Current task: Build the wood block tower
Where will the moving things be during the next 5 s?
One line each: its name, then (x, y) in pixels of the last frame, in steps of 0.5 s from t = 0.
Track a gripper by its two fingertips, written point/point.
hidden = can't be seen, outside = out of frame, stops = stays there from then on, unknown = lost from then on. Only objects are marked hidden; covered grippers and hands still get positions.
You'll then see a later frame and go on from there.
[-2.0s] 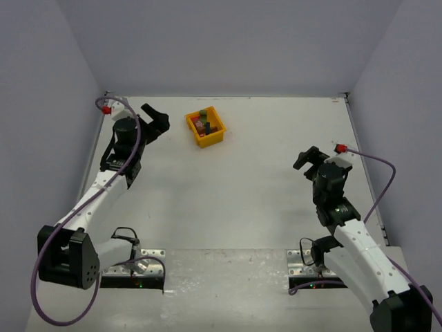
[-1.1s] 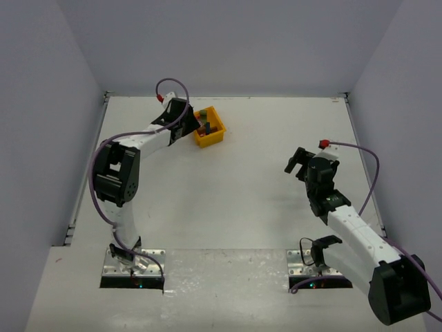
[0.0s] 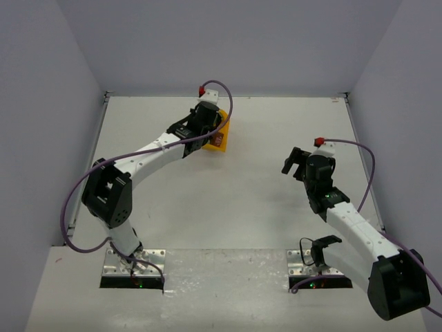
yellow plastic bin: (213, 131) (211, 140) (208, 147) (206, 147) (210, 155) (210, 154) (209, 154) (210, 159) (208, 142) (188, 93) (146, 99)
mint green notched block: hidden hidden hidden hidden hidden hidden hidden (204, 197) (195, 237) stops
crimson wedge block: hidden hidden hidden hidden hidden hidden hidden (254, 181) (287, 185) stops
olive green block: hidden (217, 136) hidden hidden hidden hidden hidden hidden hidden (229, 185) (229, 185)
brown rectangular block: (216, 140) (207, 146) hidden (196, 151) (203, 162) (204, 157) hidden hidden hidden (242, 193) (242, 193)
robot's left gripper: (201, 125)/(202, 125) (203, 127)/(203, 128) (206, 138)/(206, 139) (204, 139)/(204, 140) (215, 151)/(214, 151) (214, 148)/(213, 149) (214, 145)/(214, 146) (219, 163)/(219, 164) (219, 147)/(219, 148) (179, 87)/(179, 88) (110, 84)/(111, 84)
robot's right gripper: (286, 159)/(308, 167) (285, 159)/(307, 166) (282, 162)/(303, 169) (284, 169)/(306, 175) (286, 169)/(308, 176) (288, 170)/(310, 178) (288, 171)/(310, 179) (288, 172)/(311, 180) (288, 173)/(311, 180) (285, 167)/(307, 175) (285, 168)/(307, 175)

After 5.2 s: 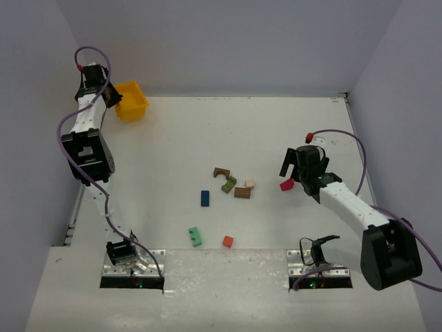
yellow plastic bin: (130, 101) (130, 112) stops
mint green notched block: (195, 237) (195, 237) (195, 237) (195, 237) (195, 237) (195, 237) (195, 237) (195, 237) (195, 237) (196, 230) (198, 217)
robot's left gripper: (118, 99)/(118, 99) (113, 104)/(126, 95) (156, 68)/(180, 62) (190, 134)/(214, 135) (187, 138)/(211, 138) (184, 145)/(207, 146) (178, 146)/(201, 145) (165, 145)/(188, 139) (161, 150)/(184, 143) stops
robot's right gripper: (285, 168)/(307, 175) (286, 167)/(309, 175) (285, 167)/(306, 174) (281, 170)/(302, 176) (265, 176)/(285, 176) (240, 191)/(260, 182) (223, 206)/(240, 190) (198, 239)/(209, 217) (195, 253)/(205, 230) (198, 237)/(204, 228) (200, 230)/(210, 218)

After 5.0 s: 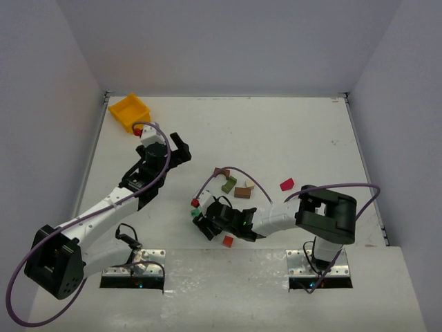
mint green notched block: (198, 216) (194, 217) (207, 202) (226, 179) (228, 174) (228, 172) (226, 178) (224, 187) (222, 185) hidden hidden
robot's left gripper: (164, 152)/(186, 145) (164, 153)/(187, 147) (172, 152)/(194, 149) (217, 158)/(227, 171) (228, 172)/(230, 177) (228, 172)/(230, 175) (227, 182)/(226, 188) (226, 189)/(224, 195) (225, 155)/(230, 176) (197, 129)/(217, 133) (185, 133)/(207, 133)
robot's right gripper: (200, 229)/(210, 218) (193, 229)/(202, 218) (208, 213)/(212, 207) (226, 190)/(230, 183) (226, 183)/(230, 177) (220, 189)/(234, 169) (222, 203)/(234, 182) (221, 199)/(225, 189) (234, 174)/(239, 170) (277, 144)/(283, 144) (293, 150)/(298, 151)

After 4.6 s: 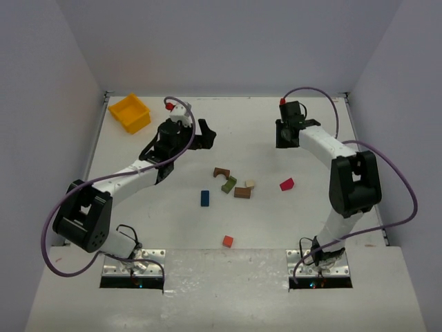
small beige wood block: (250, 184) (250, 184) (250, 184) (250, 184) (250, 184) (250, 184) (251, 183) (251, 183) (255, 180) (275, 162) (296, 144)
robot's left gripper: (195, 130)/(215, 133) (184, 133)/(206, 133) (183, 134)/(204, 133) (182, 135)/(203, 134) (178, 134)/(200, 132) (177, 134)/(199, 132) (177, 135)/(199, 133) stops
robot's right gripper: (280, 145)/(286, 145) (293, 151)/(298, 151) (288, 153)/(298, 153) (281, 141)/(303, 143) (238, 183)/(255, 168) (231, 184)/(247, 168) (234, 184)/(254, 173) (243, 185)/(257, 181) (251, 181)/(256, 180) (281, 161)/(287, 162) (296, 137)/(301, 138)

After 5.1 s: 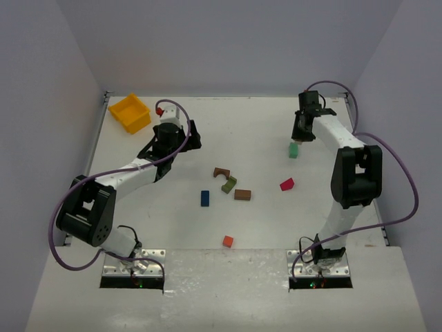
small beige wood block: (298, 141) (296, 142) (297, 161) (294, 163) (293, 164) (293, 163) (293, 162) stops
robot's right gripper: (296, 138)/(301, 139) (294, 140)/(299, 141) (295, 158)/(300, 159) (292, 160)/(297, 161) (291, 163)/(296, 164) (291, 161)/(296, 162) (291, 160)/(296, 161) (291, 159)/(297, 160) (288, 161)/(299, 163) (284, 154)/(306, 157) (282, 150)/(304, 154)

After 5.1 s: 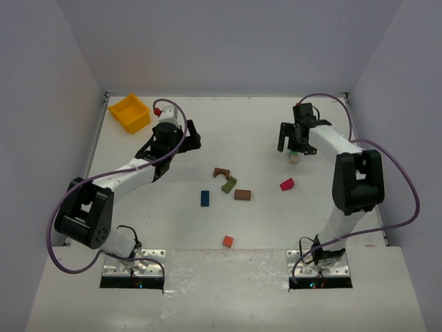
robot's left gripper: (177, 139)/(199, 136) (176, 139)/(198, 137) (176, 139)/(198, 137) (177, 139)/(198, 137) (177, 139)/(199, 137) (177, 139)/(199, 137) (177, 140)/(199, 138) (182, 144)/(203, 143) (202, 164)/(222, 169) (212, 169)/(222, 174) (217, 172)/(219, 173)
robot's right gripper: (282, 150)/(303, 154) (285, 150)/(301, 154) (288, 153)/(301, 156) (287, 155)/(299, 158) (287, 155)/(298, 157) (286, 155)/(297, 158) (288, 154)/(299, 157) (267, 141)/(289, 141) (258, 159)/(277, 158) (258, 159)/(277, 158) (261, 158)/(281, 156)

